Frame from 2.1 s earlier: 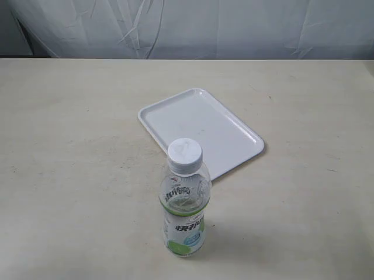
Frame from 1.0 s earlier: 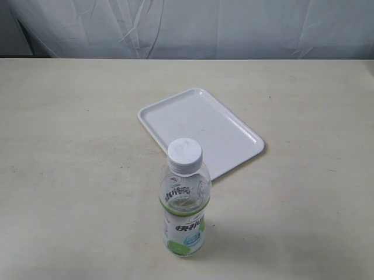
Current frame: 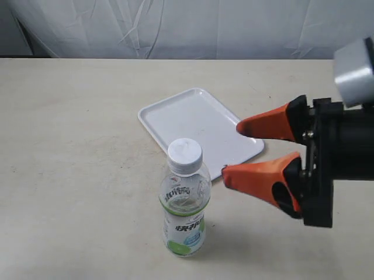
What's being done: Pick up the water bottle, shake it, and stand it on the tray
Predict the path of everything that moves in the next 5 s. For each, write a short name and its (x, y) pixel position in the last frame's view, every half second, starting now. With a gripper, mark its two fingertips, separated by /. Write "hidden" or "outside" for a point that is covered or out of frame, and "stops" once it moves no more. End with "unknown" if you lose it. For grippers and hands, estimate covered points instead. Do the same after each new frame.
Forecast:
clear water bottle with white cap: (185, 198) (185, 198) (185, 198) (184, 198) (178, 174) (192, 140) (205, 105) (208, 64) (215, 51) (201, 60) (187, 69)
robot's right gripper: (225, 174)/(242, 127) (201, 208)/(216, 151) (182, 206)/(199, 155) (173, 218)/(186, 169) (166, 189)/(183, 151) (191, 80)/(224, 62) (186, 30)/(225, 11) (186, 29)/(226, 9) (197, 78)/(232, 59) (171, 85)/(203, 63) (168, 59)/(203, 46)

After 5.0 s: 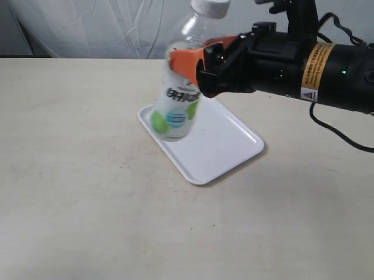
clear water bottle with white cap: (187, 69) (169, 73) (151, 76) (171, 83) (211, 79) (194, 78) (169, 74) (190, 66) (185, 86) (196, 90) (198, 98)
robot's right gripper: (168, 59)/(203, 46) (194, 70)/(230, 56) (151, 61)/(190, 47) (174, 82)/(213, 58) (111, 78)/(157, 54) (181, 65)/(222, 52) (158, 85)/(198, 66) (161, 55)/(199, 37) (166, 78)/(200, 64) (180, 87)/(214, 78) (181, 90)/(215, 82)

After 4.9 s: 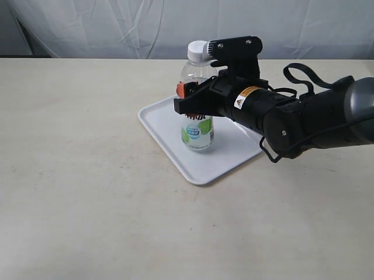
robot's right gripper: (181, 90)/(215, 81) (181, 94)/(215, 86) (181, 96)/(215, 87) (178, 103)/(220, 91) (174, 69)/(222, 54) (203, 89)/(255, 64) (250, 111)/(253, 109) (314, 38)/(317, 37) outside outside outside

